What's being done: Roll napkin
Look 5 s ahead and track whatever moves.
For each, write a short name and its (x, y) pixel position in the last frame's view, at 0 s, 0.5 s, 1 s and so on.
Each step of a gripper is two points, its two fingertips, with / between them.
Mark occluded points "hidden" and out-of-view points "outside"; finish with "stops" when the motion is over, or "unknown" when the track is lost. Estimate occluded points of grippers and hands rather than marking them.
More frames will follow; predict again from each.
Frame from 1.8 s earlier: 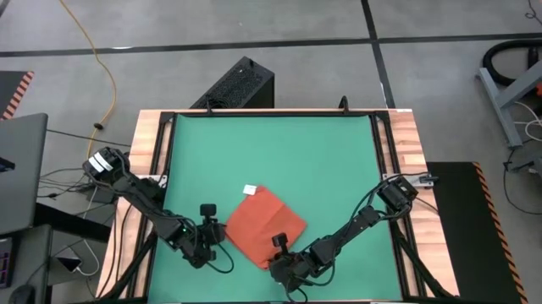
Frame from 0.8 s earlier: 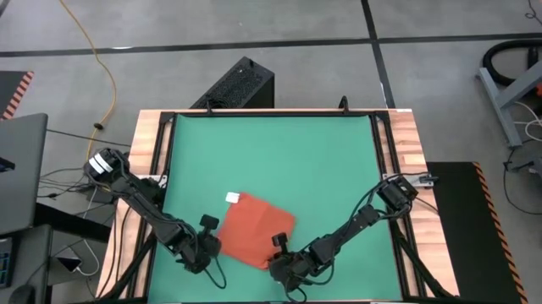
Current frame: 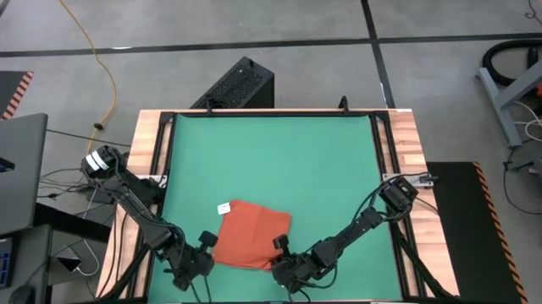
orange napkin: (252, 235) (252, 235) (264, 245) (265, 247) (261, 234) (251, 224) (244, 227) (242, 233) (244, 231) (254, 225) (258, 221)
robot's left gripper: (212, 268)/(211, 268) (230, 248)/(230, 248) (231, 248)/(230, 248) (231, 244)/(231, 245) (225, 221)/(225, 221) (222, 201)/(221, 201) (228, 205)/(228, 205) (229, 234)/(229, 234) (225, 228)/(225, 228) (239, 218)/(239, 218) (234, 207)/(234, 207)
robot's right gripper: (274, 265)/(274, 264) (275, 266)/(275, 266) (284, 285)/(284, 283) (305, 294)/(303, 285) (285, 250)/(285, 246) (267, 226)/(267, 225) (264, 241)/(264, 241) (253, 245)/(253, 245) (261, 219)/(261, 219) (276, 214)/(277, 214) (280, 209)/(281, 208)

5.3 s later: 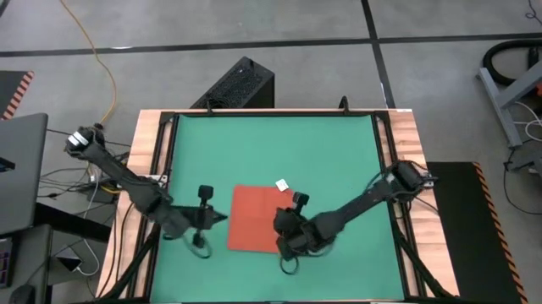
orange napkin: (261, 219) (261, 219) (261, 219) (260, 215) (259, 211) stops
robot's left gripper: (228, 217)/(228, 217) (217, 252)/(217, 252) (231, 239)/(231, 239) (234, 239)/(234, 239) (236, 232)/(236, 232) (236, 230)/(236, 230) (234, 232)/(234, 232) (234, 231)/(234, 231) (233, 231)/(233, 231) (233, 231)/(233, 231) (237, 237)/(237, 237)
robot's right gripper: (278, 210)/(278, 210) (285, 253)/(285, 252) (281, 237)/(281, 237) (279, 238)/(279, 237) (280, 225)/(280, 225) (282, 219)/(282, 218) (282, 231)/(282, 228) (280, 246)/(279, 233) (283, 236)/(283, 224) (289, 228)/(290, 217) (290, 226)/(290, 224)

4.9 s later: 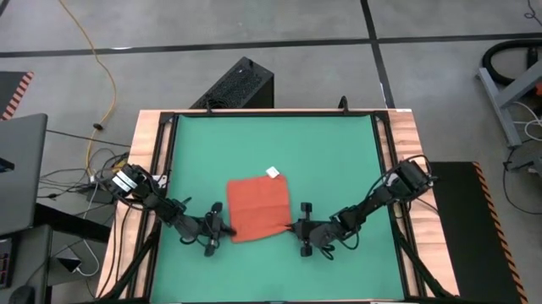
robot's left gripper: (236, 234)/(236, 234) (239, 229)/(239, 229) (241, 230)/(241, 230) (239, 236)/(239, 236) (239, 236)/(239, 236) (241, 231)/(241, 231) (231, 227)/(231, 227) (225, 221)/(225, 221) (237, 231)/(237, 231) (233, 221)/(233, 221) (230, 220)/(230, 220)
robot's right gripper: (290, 224)/(290, 223) (288, 227)/(288, 227) (289, 230)/(289, 229) (285, 221)/(285, 221) (283, 215)/(283, 215) (276, 217)/(276, 217) (280, 216)/(280, 215) stops

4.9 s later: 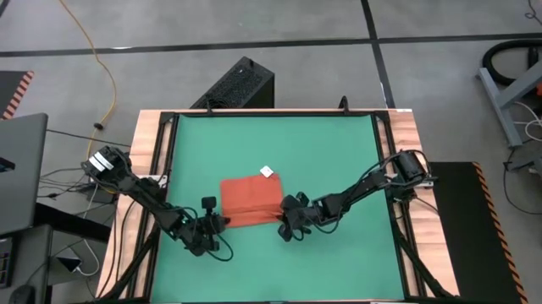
orange napkin: (252, 200) (252, 200) (252, 200) (252, 200) (257, 203) (259, 204) stops
robot's right gripper: (277, 216)/(279, 212) (281, 213)/(285, 206) (273, 218)/(275, 213) (276, 212)/(277, 210) (283, 221)/(284, 220) (285, 225)/(285, 224) (285, 224)/(285, 223) (284, 224)/(285, 222) (284, 222)/(285, 221) (285, 226)/(286, 223) (280, 239)/(280, 226)

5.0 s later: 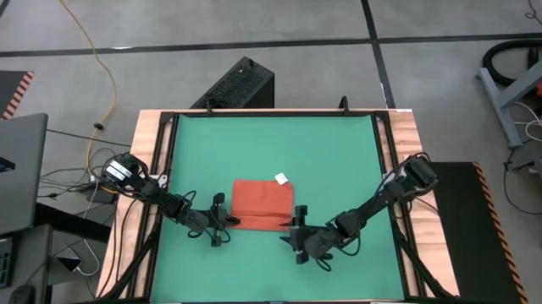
robot's left gripper: (237, 222)/(237, 222) (237, 222)/(237, 222) (236, 222)/(236, 222) (238, 225)/(238, 225) (245, 228)/(245, 228) (248, 219)/(248, 219) (245, 224)/(245, 224) (242, 229)/(242, 229) (240, 232)/(240, 232) stops
robot's right gripper: (280, 239)/(280, 226) (283, 234)/(283, 220) (286, 228)/(288, 216) (288, 222)/(288, 221) (290, 227)/(290, 225) (290, 227)/(291, 225) (288, 224)/(289, 223) (285, 221)/(286, 220) (282, 216)/(283, 216) (284, 210)/(285, 210) (282, 207)/(283, 206)

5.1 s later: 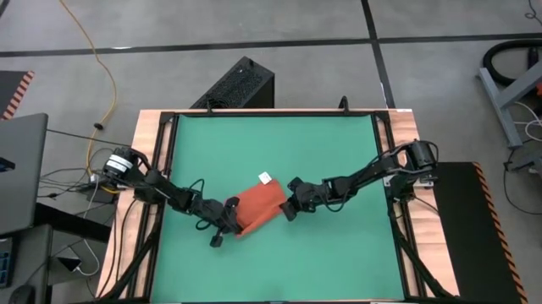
orange napkin: (257, 207) (257, 207) (253, 205) (249, 198) stops
robot's left gripper: (239, 233)/(239, 233) (239, 233)/(239, 233) (238, 231)/(238, 231) (227, 217)/(227, 217) (224, 217)/(224, 217) (236, 220)/(236, 220) (235, 212)/(235, 212) (227, 210)/(227, 210) stops
robot's right gripper: (279, 206)/(280, 205) (281, 203)/(282, 202) (275, 204)/(277, 203) (277, 205)/(278, 204) (277, 206)/(278, 205) (277, 206)/(278, 205) (277, 206)/(278, 205) (276, 206)/(278, 205) (273, 207)/(276, 204) (271, 203)/(274, 196) (269, 185)/(271, 181)

